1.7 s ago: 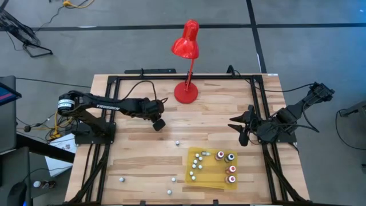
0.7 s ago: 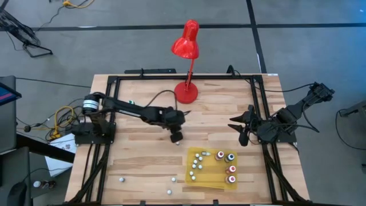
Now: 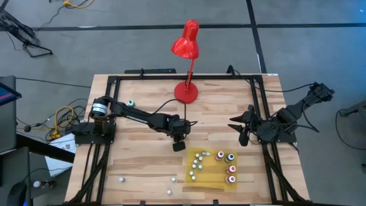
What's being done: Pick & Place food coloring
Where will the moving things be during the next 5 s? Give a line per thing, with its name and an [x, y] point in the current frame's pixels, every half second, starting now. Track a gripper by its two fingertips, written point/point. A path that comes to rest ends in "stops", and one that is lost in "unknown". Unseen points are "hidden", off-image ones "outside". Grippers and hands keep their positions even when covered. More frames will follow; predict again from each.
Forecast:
large green food coloring bottle: [131, 104] hidden hidden hidden hidden hidden hidden [153, 112] hidden hidden [184, 130]
robot's left gripper: [184, 135]/[184, 137] [183, 134]/[184, 137] [180, 125]/[181, 130] [153, 105]/[156, 109] [131, 95]/[137, 97] [130, 101]/[136, 103] [138, 102]/[141, 104] [163, 112]/[166, 115] [183, 123]/[185, 127] [185, 125]/[187, 129] [177, 121]/[180, 127]

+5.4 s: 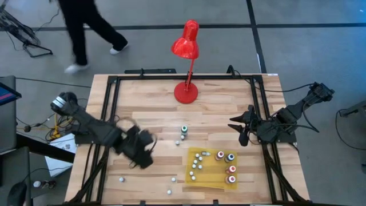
robot's left gripper: [151, 143]/[154, 150] [125, 170]/[128, 177] [117, 175]/[120, 183] [120, 177]/[122, 184] [122, 178]/[122, 180] [142, 170]/[143, 172] [165, 157]/[165, 160] [172, 142]/[172, 144] [174, 135]/[174, 137] [175, 135]/[175, 138] [171, 132]/[172, 139]

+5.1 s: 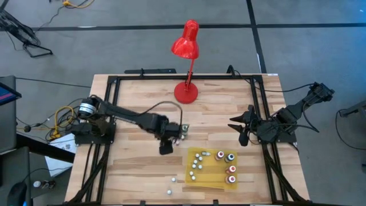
robot's left gripper: [168, 135]/[169, 142] [165, 164]/[166, 172] [166, 184]/[165, 195] [171, 186]/[171, 198] [172, 192]/[172, 195] [166, 172]/[166, 175] [181, 158]/[181, 160] [184, 159]/[184, 161] [185, 157]/[185, 161] [185, 157]/[185, 161] [182, 158]/[183, 162]

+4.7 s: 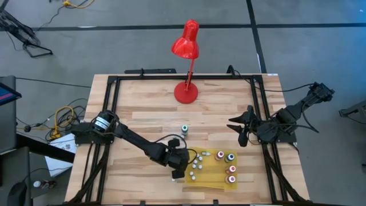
robot's left gripper: [185, 157]/[185, 161] [181, 158]/[183, 162] [180, 158]/[181, 163] [180, 156]/[182, 161] [179, 155]/[181, 160] [167, 143]/[168, 150] [142, 133]/[143, 139] [139, 124]/[141, 129] [147, 123]/[148, 129] [146, 114]/[147, 120] [140, 112]/[141, 117]

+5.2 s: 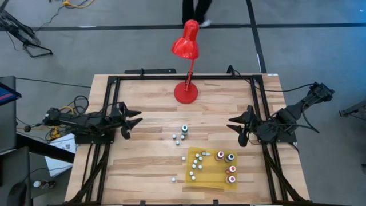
robot's right gripper: [227, 125]/[228, 120] [227, 125]/[228, 121] [227, 123]/[228, 118] [217, 100]/[220, 97] [198, 102]/[202, 99] [184, 111]/[188, 110] [183, 120]/[187, 120] [183, 123]/[187, 124] [182, 120]/[185, 117] [182, 129]/[184, 125] [185, 130]/[186, 125]

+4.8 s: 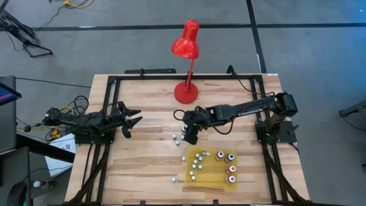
large green food coloring bottle: [185, 130] [185, 130] [185, 130] hidden [185, 130] [185, 129] [187, 127] [198, 152] [210, 164] [216, 171] hidden
robot's right gripper: [185, 130]/[186, 125] [186, 128]/[187, 124] [184, 132]/[186, 122] [182, 135]/[184, 126] [182, 133]/[184, 123] [184, 129]/[185, 126] [186, 127]/[187, 124] [196, 152]/[198, 149] [207, 168]/[209, 164] [216, 169]/[219, 166] [218, 168]/[222, 165]

